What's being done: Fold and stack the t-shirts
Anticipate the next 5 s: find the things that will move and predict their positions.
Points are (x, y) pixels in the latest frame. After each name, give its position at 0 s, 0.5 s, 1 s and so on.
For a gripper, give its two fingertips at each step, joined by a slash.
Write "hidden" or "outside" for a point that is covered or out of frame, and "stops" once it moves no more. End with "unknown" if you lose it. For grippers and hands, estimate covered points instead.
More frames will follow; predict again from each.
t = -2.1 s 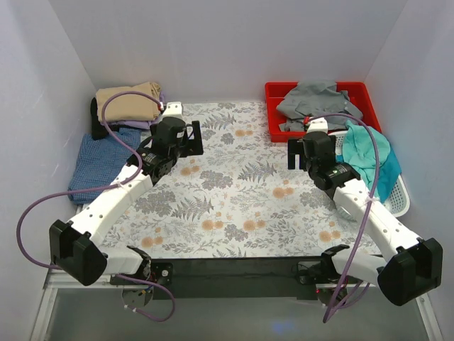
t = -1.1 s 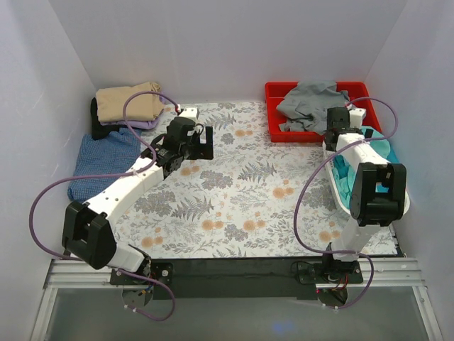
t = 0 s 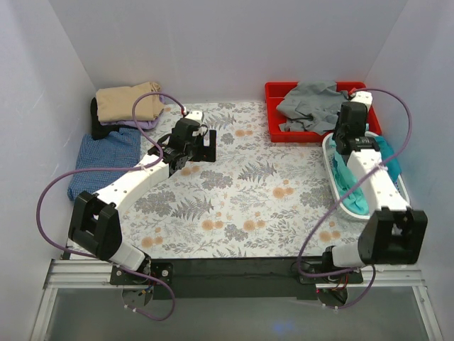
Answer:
mint green t-shirt: (359, 169) (299, 147) (199, 188) (183, 212) (183, 212) (185, 210) (203, 193) (264, 136) (211, 195) (207, 197) (211, 192)
robot's left gripper: (189, 151)/(215, 153) (177, 150)/(203, 146) (148, 138)/(175, 127) (165, 161)/(191, 156) (191, 188)/(213, 187) (190, 193)/(214, 198) (213, 179)/(215, 180) (258, 124)/(260, 125) (172, 178)/(197, 174) (172, 177)/(195, 173) (171, 190)/(193, 184)
robot's right gripper: (346, 133)/(346, 133) (273, 121)/(273, 121) (224, 157)/(230, 151) (243, 198)/(252, 192) (235, 192)/(246, 187) (238, 191)/(249, 186) (246, 195)/(258, 191) (273, 185)/(287, 184) (288, 173)/(304, 172) (270, 178)/(283, 176) (243, 165)/(253, 161)

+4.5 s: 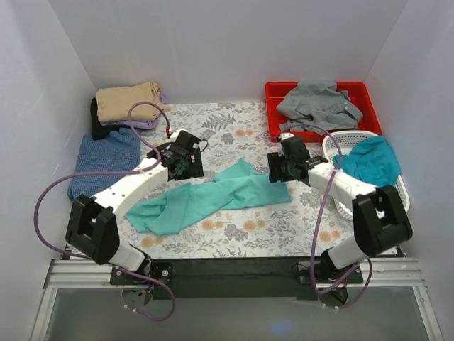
mint green t-shirt: (207, 197) (212, 192) (216, 187) (221, 183) (229, 178) (231, 178) (231, 178) (230, 176) (213, 177) (194, 179) (194, 182)
robot's left gripper: (172, 177)/(195, 173) (171, 190)/(193, 184) (175, 192)/(197, 185) (175, 189)/(194, 184) (190, 161)/(210, 155) (214, 142)/(231, 142) (239, 141)/(243, 143) (243, 135)/(244, 135) (206, 107)/(207, 108) (193, 131)/(195, 131) (170, 197)/(194, 187)
robot's right gripper: (269, 178)/(283, 176) (243, 165)/(253, 161) (244, 169)/(244, 169) (252, 137)/(252, 137) (256, 131)/(256, 131) (253, 134)/(253, 134) (252, 135)/(252, 135) (252, 137)/(255, 136) (268, 157)/(280, 152) (249, 164)/(259, 162) (242, 163)/(251, 161)

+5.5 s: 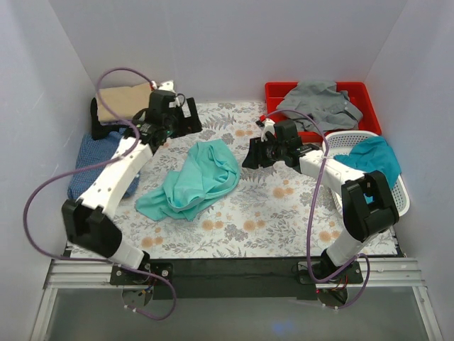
mint green t-shirt: (194, 182) (194, 182) (194, 182) (196, 183) (195, 177) (193, 164) (199, 166) (207, 175) (196, 162) (196, 154) (190, 154)
robot's left gripper: (175, 131)/(201, 125) (189, 148)/(212, 144) (185, 146)/(207, 142) (204, 150)/(205, 150) (205, 121)/(206, 121) (200, 111)/(202, 111) (209, 103)/(210, 103) (204, 110)/(205, 111) (193, 80)/(194, 81) (191, 81)/(192, 83) (159, 67)/(162, 68)
robot's right gripper: (243, 164)/(251, 162) (240, 168)/(248, 166) (239, 169)/(247, 167) (241, 168)/(249, 166) (244, 171)/(252, 169) (247, 168)/(255, 166) (241, 161)/(248, 158) (235, 160)/(242, 158) (227, 194)/(234, 192) (206, 189)/(206, 189) (232, 171)/(232, 171)

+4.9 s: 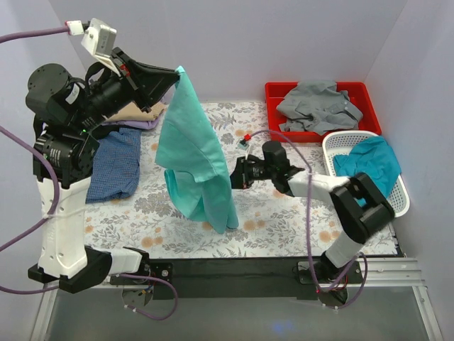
mint green t-shirt: (196, 156) (176, 147) (193, 141) (187, 141) (190, 144) (209, 156) (209, 172) (217, 187) (211, 183) (212, 177) (215, 177)
robot's left gripper: (177, 71)/(178, 72) (164, 68)/(166, 68) (181, 66)/(183, 67) (173, 63)/(175, 64) (163, 64)/(165, 64) (138, 91)/(140, 90) (73, 116)/(75, 115) (82, 145)/(83, 144) (139, 153)/(140, 152) (146, 130)/(148, 129) (158, 119)/(159, 119)
robot's right gripper: (221, 186)/(221, 186) (238, 180)/(247, 174) (222, 202)/(231, 192) (205, 193)/(209, 187) (214, 183)/(214, 183) (278, 153)/(278, 153) (324, 138)/(324, 138) (335, 131)/(335, 131) (280, 133)/(280, 133) (282, 132)/(282, 132) (277, 127)/(277, 127)

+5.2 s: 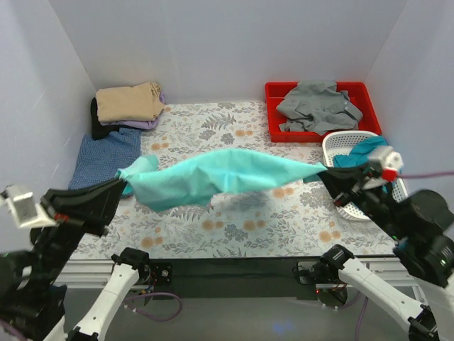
mint green t-shirt: (216, 176) (218, 256) (216, 230) (212, 209) (208, 191) stops
robot's left gripper: (124, 173)/(126, 174) (128, 191)/(129, 192) (163, 160)/(164, 159) (160, 147)/(162, 146) (134, 146)/(136, 145) (137, 138)/(142, 133) (161, 132)/(168, 126) (169, 167)/(177, 162) (173, 177)/(181, 172) (177, 174)/(178, 173) (162, 153)/(164, 152)
robot's right gripper: (313, 165)/(313, 165) (310, 179)/(310, 179) (265, 171)/(265, 171) (260, 139)/(260, 139) (268, 140)/(268, 140) (267, 141)/(268, 141) (268, 144)/(270, 143) stops

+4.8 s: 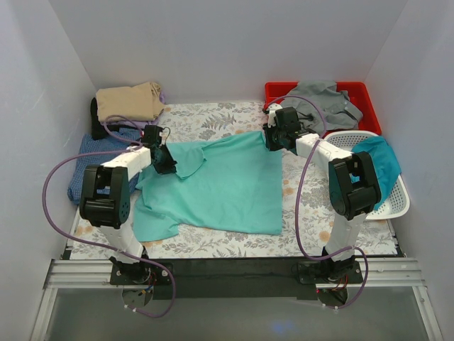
robot's left gripper: (174, 171)/(176, 170) (150, 152)/(151, 151) (148, 156)/(149, 156) (150, 155)/(151, 155) (151, 155)/(153, 154) (153, 156)/(154, 155) stops
robot's right gripper: (267, 145)/(269, 145) (268, 148)/(269, 148) (268, 148)/(270, 148) (283, 158)/(286, 159) (278, 163)/(281, 164) (278, 153)/(282, 154) (278, 155)/(281, 157) (278, 156)/(279, 156) (277, 150)/(277, 150) (278, 151)/(278, 151) (281, 167)/(281, 167)

